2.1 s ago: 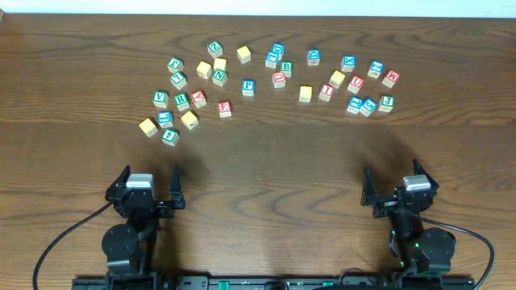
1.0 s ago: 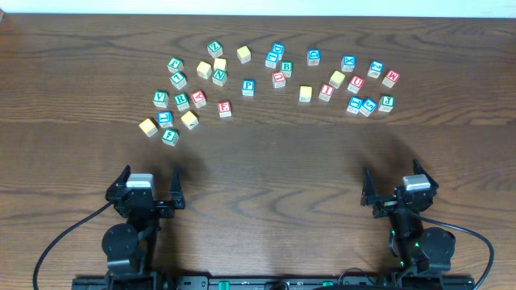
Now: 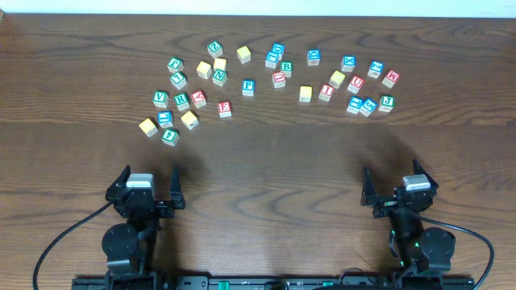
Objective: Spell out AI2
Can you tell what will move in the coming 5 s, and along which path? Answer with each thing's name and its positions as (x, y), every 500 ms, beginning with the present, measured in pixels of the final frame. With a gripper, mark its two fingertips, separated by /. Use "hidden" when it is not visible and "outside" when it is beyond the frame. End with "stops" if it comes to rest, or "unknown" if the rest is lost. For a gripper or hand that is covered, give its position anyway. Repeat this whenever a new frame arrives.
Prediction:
robot's left gripper: (131, 166)/(175, 167) (131, 166)/(175, 167) (132, 167)/(174, 166) (137, 171)/(177, 168) (136, 167)/(176, 164) (134, 165)/(175, 162) (133, 164)/(174, 161) (124, 149)/(168, 146) (118, 121)/(163, 115) (162, 88)/(200, 85) (188, 87)/(218, 75)

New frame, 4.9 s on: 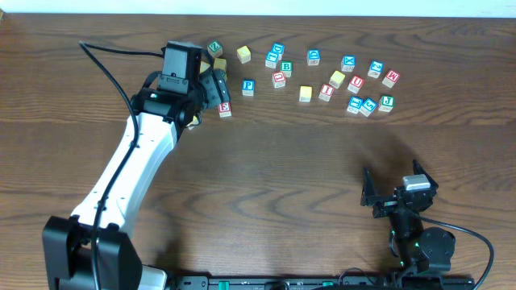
red letter A block: hidden (198, 98) (198, 98) (198, 98) hidden hidden hidden hidden (224, 115) (237, 129) (244, 142)
robot's left gripper: (190, 91)/(221, 82) (190, 81)/(212, 70) (185, 92)/(204, 82) (187, 93)/(205, 84) (189, 92)/(206, 83) (191, 97)/(207, 89) (195, 100)/(205, 95) (197, 94)/(206, 91) (226, 114)/(234, 117) (243, 119)/(250, 126) (243, 128)/(247, 141)

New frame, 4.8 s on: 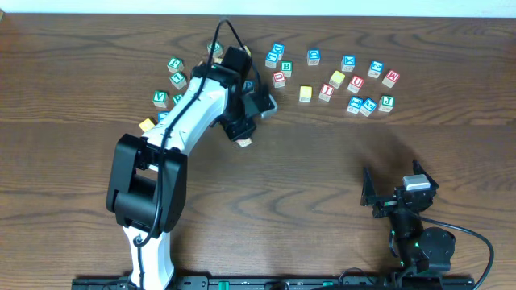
red letter A block: (244, 139) (245, 144) (246, 147) (246, 147) (246, 147) (246, 147) (246, 147) hidden (239, 143) (233, 137) hidden
robot's left gripper: (242, 126)/(247, 137) (245, 121)/(250, 137) (233, 124)/(251, 131) (228, 139)/(250, 139) (236, 138)/(242, 139) (236, 148)/(238, 149) (257, 151)/(258, 152) (260, 151)/(261, 152) (254, 147)/(255, 148) (246, 135)/(247, 135) (239, 132)/(240, 132)

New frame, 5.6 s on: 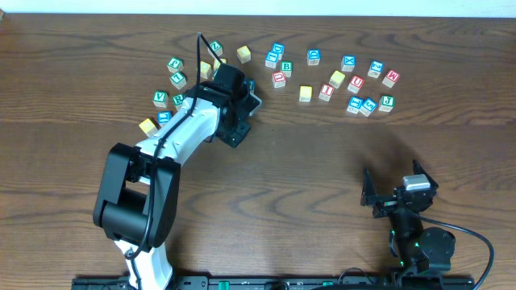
robot's left gripper: (235, 133)/(236, 133) (235, 131)/(236, 132) (240, 132)/(241, 133) (251, 136)/(251, 136) (236, 127)/(237, 127) (234, 127)/(235, 128) (239, 128)/(240, 129) (240, 126)/(241, 126) (239, 128)/(240, 128) (240, 130)/(241, 130) (244, 142)/(245, 142)

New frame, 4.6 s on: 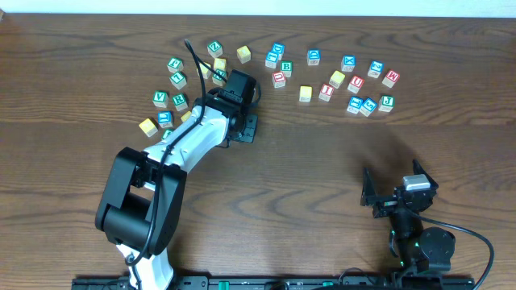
red letter A block: hidden hidden (232, 135) (232, 135) (233, 135) (243, 137) (248, 138) stops
robot's left gripper: (241, 130)/(242, 130) (244, 142)/(245, 142) (242, 123)/(243, 123) (214, 124)/(215, 124) (223, 133)/(224, 134) (235, 137)/(236, 137) (241, 136)/(242, 136) (242, 134)/(243, 134) (233, 132)/(235, 132) (219, 66)/(252, 70) (269, 53)/(298, 64)

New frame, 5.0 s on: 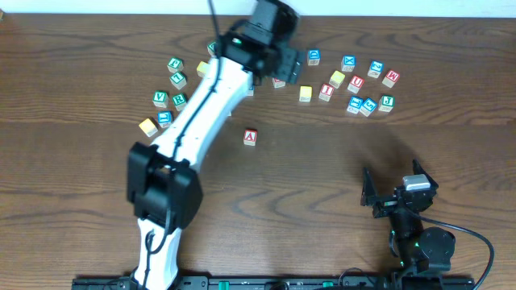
robot's left gripper: (269, 53)/(298, 64) (295, 68)/(318, 80) (263, 68)/(286, 76) (259, 66)/(282, 73) (259, 66)/(281, 73) (235, 65)/(258, 70) (141, 39)/(184, 34) (123, 45)/(166, 37) stops
robot's right gripper: (366, 168)/(410, 161) (366, 168)/(410, 161) (366, 168)/(410, 161) (366, 168)/(410, 161) (366, 168)/(410, 161) (366, 168)/(410, 161) (359, 163)/(403, 151) (353, 103)/(392, 93) (325, 68)/(360, 65) (320, 78)/(347, 80) (319, 84)/(345, 88)

